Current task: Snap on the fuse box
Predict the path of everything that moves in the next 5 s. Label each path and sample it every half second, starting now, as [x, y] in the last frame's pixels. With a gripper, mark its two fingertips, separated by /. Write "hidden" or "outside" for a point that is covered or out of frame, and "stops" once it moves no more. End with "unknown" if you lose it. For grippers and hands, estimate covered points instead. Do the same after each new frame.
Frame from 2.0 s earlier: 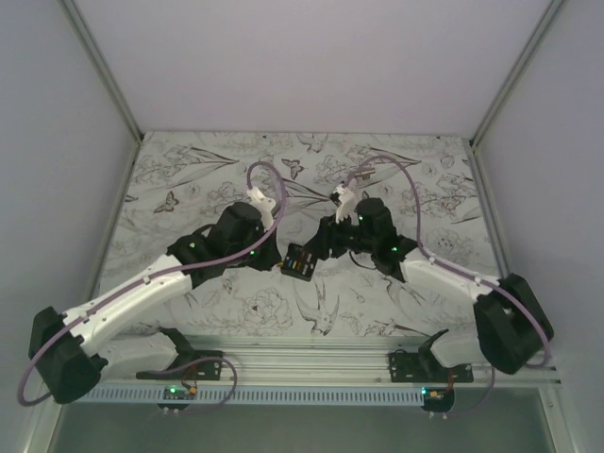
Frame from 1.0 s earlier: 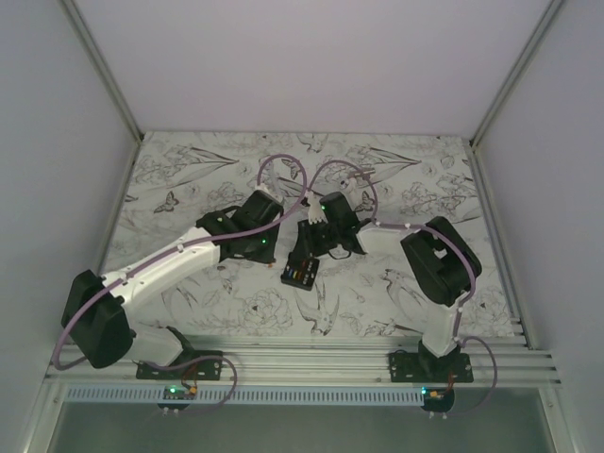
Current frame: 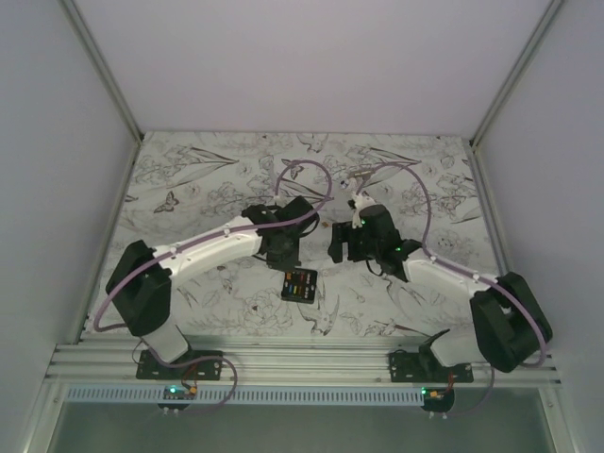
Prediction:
small orange fuse: [289, 275] [294, 276] [298, 275] [299, 275] [300, 275] [300, 276] [302, 280] stops
robot's left gripper: [289, 270]/[290, 270] [295, 271]/[296, 271] [296, 270]/[297, 270] [297, 272]/[297, 272] [297, 273]/[298, 273] [297, 272]/[298, 273] [300, 276]/[301, 277] [301, 281]/[302, 281] [300, 278]/[307, 280] [300, 282]/[305, 283] [299, 284]/[303, 285]
robot's right gripper: [329, 251]/[354, 246] [362, 247]/[393, 247] stops

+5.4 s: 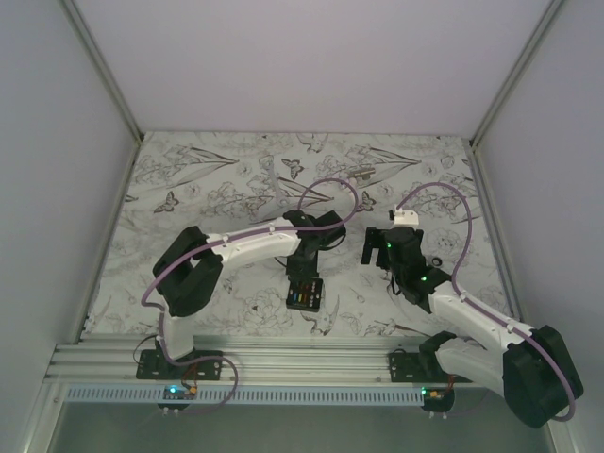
robot's left gripper: [299, 285]/[303, 285] [301, 286]/[303, 286] [303, 286]/[303, 286] [301, 286]/[302, 286] [301, 286]/[302, 286] [298, 283]/[302, 282] [270, 290]/[276, 289] [280, 302]/[283, 302] [286, 303]/[290, 302] [251, 296]/[267, 288] [243, 293]/[261, 284]
robot's right gripper: [365, 246]/[397, 248] [365, 247]/[396, 248] [364, 248]/[395, 249] [361, 250]/[392, 251] [357, 253]/[388, 252] [350, 253]/[380, 250] [320, 261]/[340, 255] [304, 280]/[316, 276] [306, 278]/[311, 277] [305, 282]/[307, 281] [306, 284]/[308, 284]

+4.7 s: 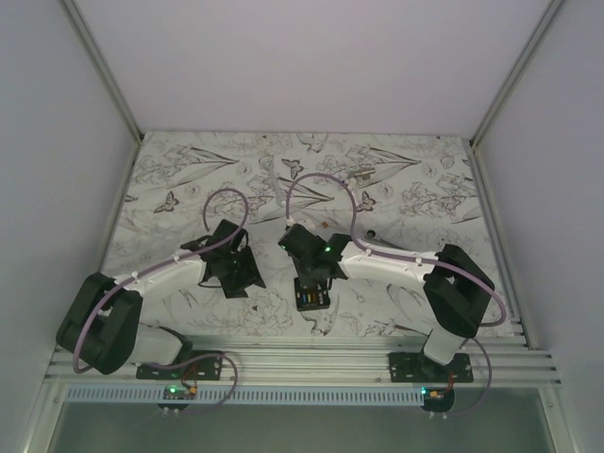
small orange fuse: [325, 224] hidden hidden hidden hidden hidden [325, 224] [330, 229] [338, 240] stops
robot's left gripper: [247, 294]/[264, 286] [242, 292]/[260, 284] [240, 293]/[259, 286] [239, 293]/[258, 286] [239, 291]/[258, 284] [237, 292]/[260, 283] stops
robot's right gripper: [305, 282]/[307, 281] [307, 285]/[309, 285] [306, 284]/[306, 284] [307, 284]/[307, 284] [298, 270]/[307, 266] [320, 223]/[335, 220] [317, 216]/[328, 213] [328, 228]/[334, 226] [333, 239]/[344, 237] stops

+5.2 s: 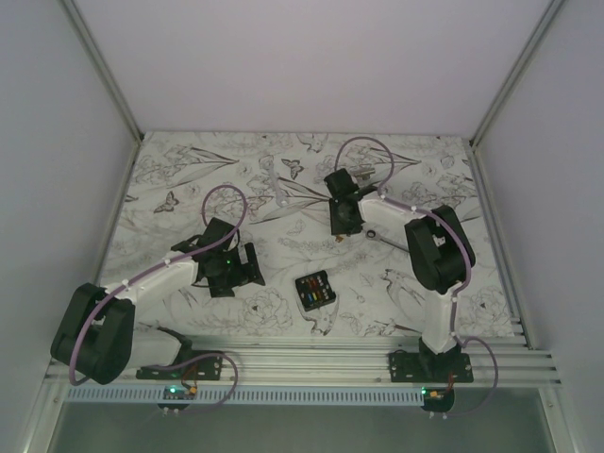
robot's right gripper: [337, 235]/[347, 235] [335, 237]/[345, 236] [335, 241]/[347, 239] [338, 243]/[350, 242] [336, 241]/[353, 241] [335, 236]/[352, 237] [344, 243]/[360, 243] [344, 245]/[358, 244] [343, 240]/[354, 239] stops

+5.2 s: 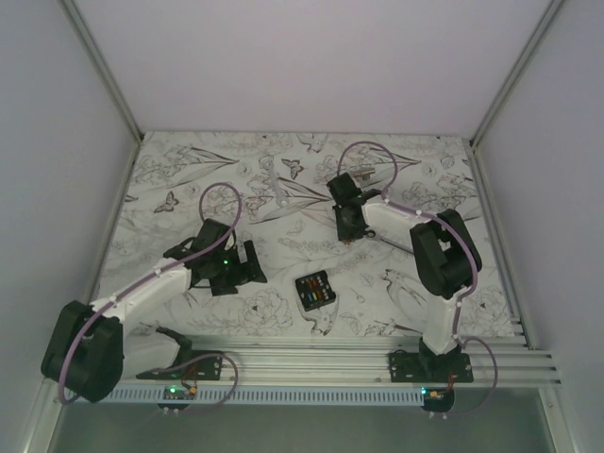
small orange fuse: [347, 242] [343, 243] [343, 243] [343, 243] [342, 243] [342, 243] [340, 244] [341, 248] [334, 244] [318, 233] [306, 232]
robot's left gripper: [237, 290]/[265, 280] [245, 278]/[273, 270] [243, 280]/[271, 272] [242, 281]/[271, 273] [242, 281]/[271, 273] [242, 281]/[271, 273] [242, 281]/[271, 273] [242, 280]/[271, 272] [252, 274]/[281, 267] [275, 256]/[301, 250] [294, 241]/[306, 239]
robot's right gripper: [344, 241]/[349, 240] [331, 237]/[340, 236] [337, 240]/[348, 239] [337, 243]/[347, 242] [337, 241]/[345, 240] [336, 242]/[344, 241] [335, 243]/[343, 242] [338, 246]/[343, 245] [331, 238]/[336, 238] [315, 227]/[320, 228] [304, 228]/[309, 229]

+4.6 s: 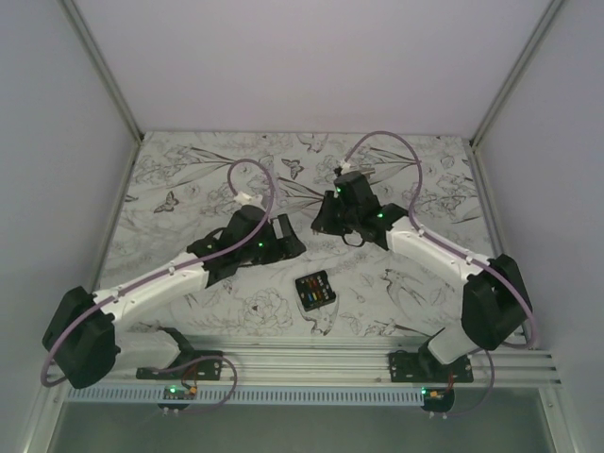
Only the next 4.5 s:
small orange fuse: [315, 231] [306, 232] [304, 234] [304, 235] [296, 231] [299, 244] [303, 253] [304, 258] [307, 260] [318, 266]
robot's left gripper: [279, 253]/[304, 247] [295, 240]/[305, 238] [299, 237]/[303, 236] [302, 237]/[303, 237] [294, 235]/[295, 235] [296, 247]/[296, 247] [302, 256]/[302, 257] [303, 259]/[304, 260] [301, 255]/[303, 259] [261, 250]/[278, 255]
robot's right gripper: [313, 226]/[318, 227] [303, 228]/[308, 230] [301, 230]/[306, 231] [301, 230]/[306, 232] [302, 224]/[315, 222] [305, 244]/[310, 230] [303, 258]/[304, 247] [304, 257]/[303, 253] [304, 254]/[304, 254] [298, 252]/[298, 252]

